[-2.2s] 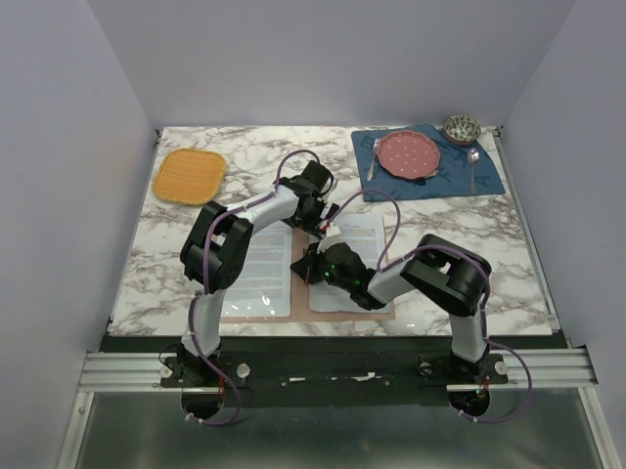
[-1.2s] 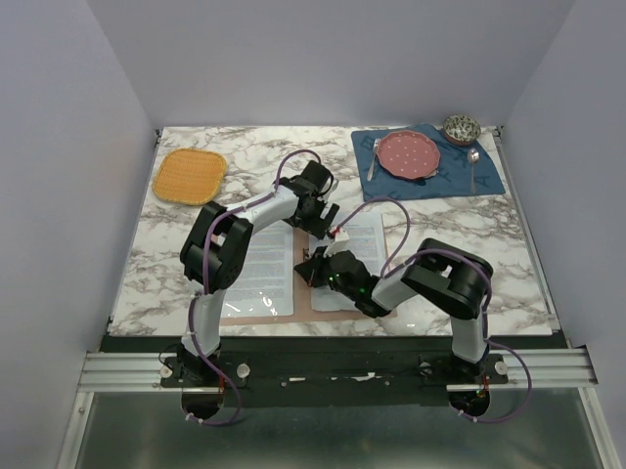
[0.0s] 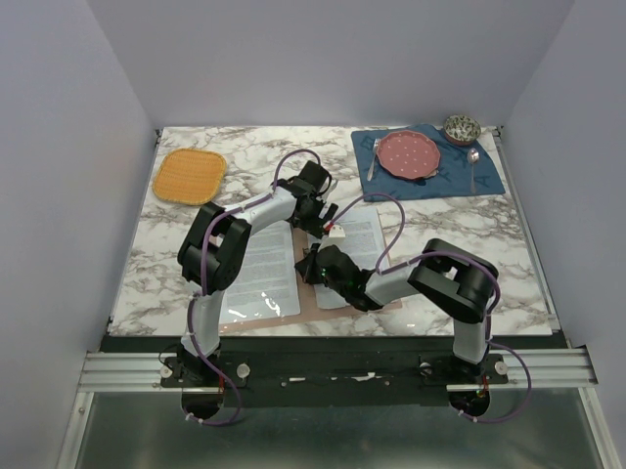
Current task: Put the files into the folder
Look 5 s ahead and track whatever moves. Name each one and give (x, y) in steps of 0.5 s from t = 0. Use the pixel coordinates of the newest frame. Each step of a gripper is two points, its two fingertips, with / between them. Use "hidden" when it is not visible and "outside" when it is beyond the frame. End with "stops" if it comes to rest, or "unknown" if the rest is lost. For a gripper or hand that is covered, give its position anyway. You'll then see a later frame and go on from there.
printed paper sheets: (351, 257) (351, 252) (352, 247) (351, 245) (350, 242) (350, 242) (350, 242) (349, 247) (350, 258) stops
robot's left gripper: (291, 222)/(316, 235) (290, 221)/(315, 234) (288, 218)/(313, 231) (288, 217)/(312, 231) (285, 217)/(309, 231) (284, 211)/(309, 226) (285, 216)/(311, 230) (282, 228)/(308, 243) (289, 228)/(313, 244) (291, 227)/(315, 244) (299, 210)/(324, 221)
robot's right gripper: (301, 268)/(301, 268) (300, 268)/(300, 268) (305, 269)/(305, 269) (301, 271)/(301, 271) (301, 262)/(301, 262) (308, 241)/(309, 241) (321, 247)/(322, 247) (330, 259)/(332, 258) (319, 274)/(319, 274) (323, 275)/(323, 275) (322, 265)/(322, 265)

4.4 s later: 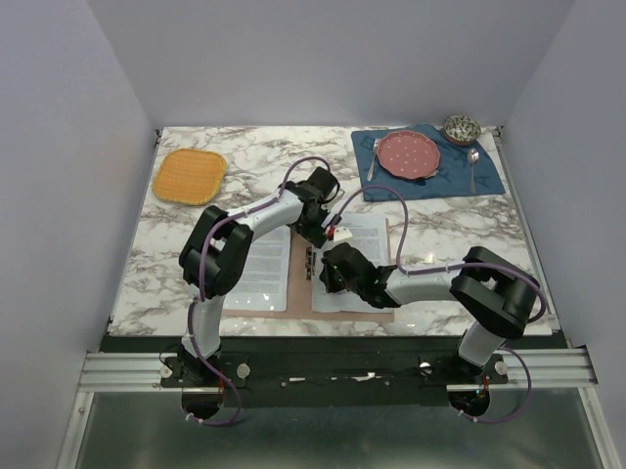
robot's left gripper: (292, 228)/(316, 245) (299, 211)/(325, 224) (292, 216)/(321, 225) (300, 225)/(329, 232) (293, 229)/(322, 236) stops
robot's right gripper: (322, 275)/(322, 275) (320, 264)/(320, 264) (325, 249)/(325, 249) (308, 245)/(308, 245) (298, 257)/(298, 257) (295, 261)/(295, 261) (297, 264)/(297, 264) (297, 265)/(297, 265) stops

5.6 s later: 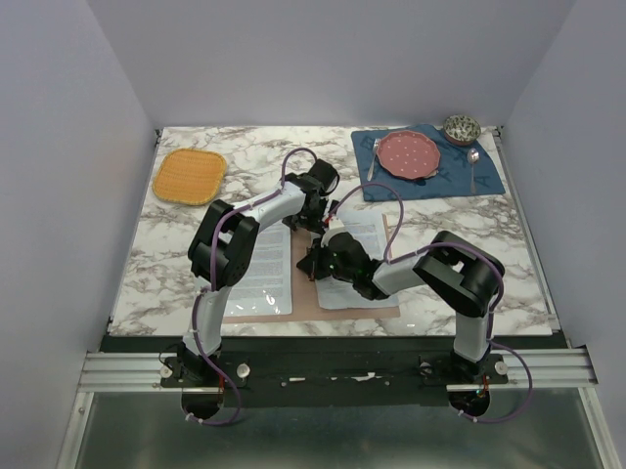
printed paper sheets: (355, 259) (357, 253) (357, 252) (357, 250) (357, 247) (356, 245) (356, 243) (355, 240) (353, 236) stops
robot's left gripper: (293, 231)/(319, 239) (293, 230)/(319, 238) (294, 230)/(319, 238) (294, 230)/(319, 238) (295, 229)/(319, 237) (295, 228)/(319, 235) (292, 226)/(316, 233) (292, 225)/(315, 232) (287, 204)/(315, 215) (228, 162)/(262, 167) (203, 208)/(234, 211)
robot's right gripper: (302, 266)/(302, 266) (308, 269)/(308, 269) (307, 270)/(307, 270) (307, 268)/(307, 268) (307, 270)/(307, 270) (305, 271)/(305, 271) (304, 269)/(304, 269) (304, 268)/(304, 268) (305, 264)/(317, 263) (313, 239)/(332, 236) (327, 248)/(343, 241)

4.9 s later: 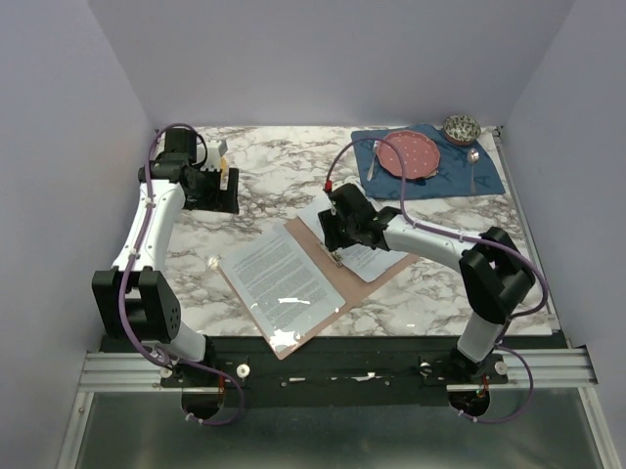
pinkish-brown folder: (314, 269) (314, 266) (315, 256) (315, 257) (317, 261) (316, 261) (315, 261) (315, 260) (312, 257) (316, 255) (321, 254)
printed paper sheets: (354, 233) (355, 233) (359, 235) (362, 243) (367, 253) (366, 253) (365, 252) (365, 252) (362, 251) (366, 253) (371, 255)
robot's left gripper: (206, 208)/(237, 210) (202, 230)/(232, 232) (198, 238)/(228, 243) (189, 238)/(220, 242) (195, 239)/(224, 239) (218, 231)/(241, 229) (215, 231)/(239, 231) (213, 243)/(237, 244) (222, 246)/(245, 246) (233, 229)/(256, 231) (240, 221)/(263, 222)
robot's right gripper: (327, 244)/(343, 238) (331, 258)/(339, 254) (327, 253)/(328, 253) (324, 255)/(325, 255) (328, 261)/(329, 261) (326, 260)/(327, 260) (326, 259)/(327, 259) (326, 259)/(326, 259) (322, 257)/(323, 257) (311, 251)/(322, 253) (306, 246)/(321, 248)

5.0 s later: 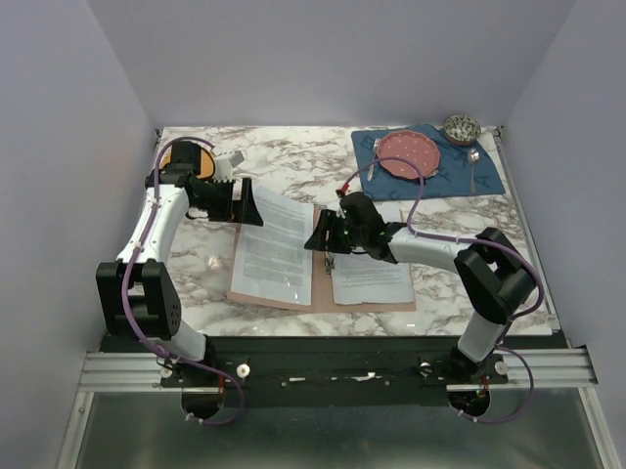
pinkish-brown folder: (321, 254) (332, 254) (335, 255) (340, 256) (345, 257) (342, 256) (330, 252) (324, 247) (327, 251) (328, 252) (321, 251)
printed paper sheets: (371, 255) (381, 260) (384, 262) (387, 263) (388, 264) (375, 258) (346, 252) (333, 250) hidden hidden hidden
robot's left gripper: (240, 221)/(263, 222) (256, 214)/(279, 217) (268, 211)/(290, 214) (282, 208)/(303, 213) (291, 206)/(311, 212) (300, 208)/(319, 215) (299, 208)/(319, 214) (288, 206)/(308, 211) (284, 222)/(306, 230) (263, 248)/(286, 255) (274, 240)/(297, 244)
robot's right gripper: (306, 246)/(321, 248) (324, 247)/(324, 247) (331, 255)/(331, 255) (331, 254)/(331, 254) (340, 252)/(340, 252) (328, 250)/(328, 250) (283, 249)/(283, 249) (320, 202)/(328, 207) (369, 214)/(378, 218) (370, 250)/(380, 253) (355, 256)/(365, 259)

